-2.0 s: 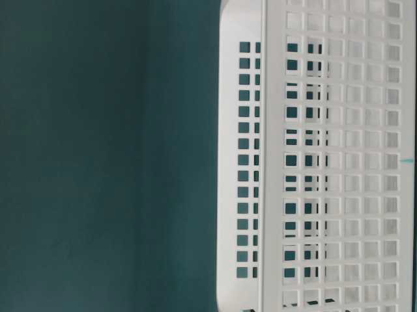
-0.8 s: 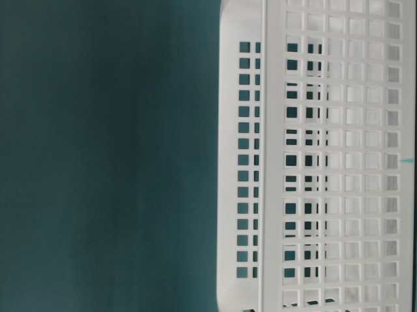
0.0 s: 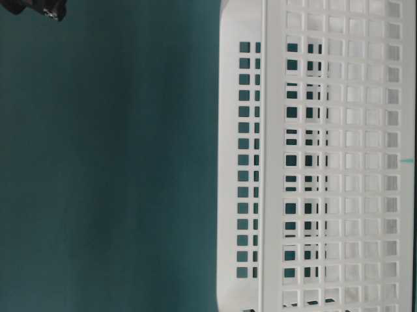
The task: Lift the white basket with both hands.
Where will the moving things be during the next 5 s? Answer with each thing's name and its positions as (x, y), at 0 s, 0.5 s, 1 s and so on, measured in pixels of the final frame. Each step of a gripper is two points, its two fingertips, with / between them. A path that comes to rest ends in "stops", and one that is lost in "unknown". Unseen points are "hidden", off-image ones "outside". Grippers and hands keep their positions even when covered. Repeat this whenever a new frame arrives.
white plastic basket: (317, 158) (317, 158) (317, 158) (317, 158) (317, 158) (314, 157) (283, 157) (176, 160) (89, 159) (57, 158) (25, 158)
right gripper: outside (201, 0)/(199, 0) (239, 26)/(239, 0) (288, 25)/(288, 0) (301, 18)/(301, 0) (299, 1)/(299, 0) (266, 1)/(266, 0) (164, 3)/(164, 0) (100, 0)/(100, 0) outside outside
left gripper: outside outside (225, 303)/(225, 311) (271, 292)/(273, 311) (288, 298)/(289, 311) (289, 306)/(289, 311) (259, 306)/(259, 311) (173, 311)/(173, 311) outside outside outside

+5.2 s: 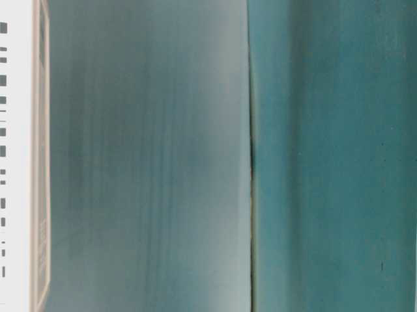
white plastic basket: (13, 157) (14, 157) (51, 158) (113, 159) (175, 159) (237, 159) (285, 159) (306, 159) (313, 159) (315, 159) (317, 159)
right gripper: outside outside outside (111, 0)/(111, 0) (159, 1)/(159, 0) (221, 2)/(221, 0) (272, 2)/(272, 0) (296, 0)/(296, 0) (302, 0)/(302, 0) (305, 0)/(305, 0) (308, 0)/(308, 0)
left gripper: outside outside outside (85, 311)/(85, 311) (140, 311)/(140, 311) (211, 311)/(211, 311) (263, 310)/(263, 311) (284, 311)/(284, 311) (290, 311)/(290, 311) (292, 308)/(292, 311) (293, 305)/(293, 311)

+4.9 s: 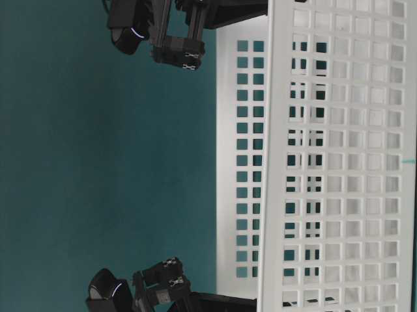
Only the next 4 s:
right gripper: (308, 0)/(308, 0) (308, 2)/(308, 0) (297, 9)/(297, 0) (283, 19)/(283, 0) (221, 19)/(220, 0) (131, 30)/(125, 0) (48, 36)/(38, 0) (14, 21)/(3, 0) outside
left gripper: (293, 306)/(293, 311) (294, 304)/(294, 311) (286, 293)/(289, 311) (276, 279)/(282, 311) (242, 291)/(241, 311) outside outside outside outside

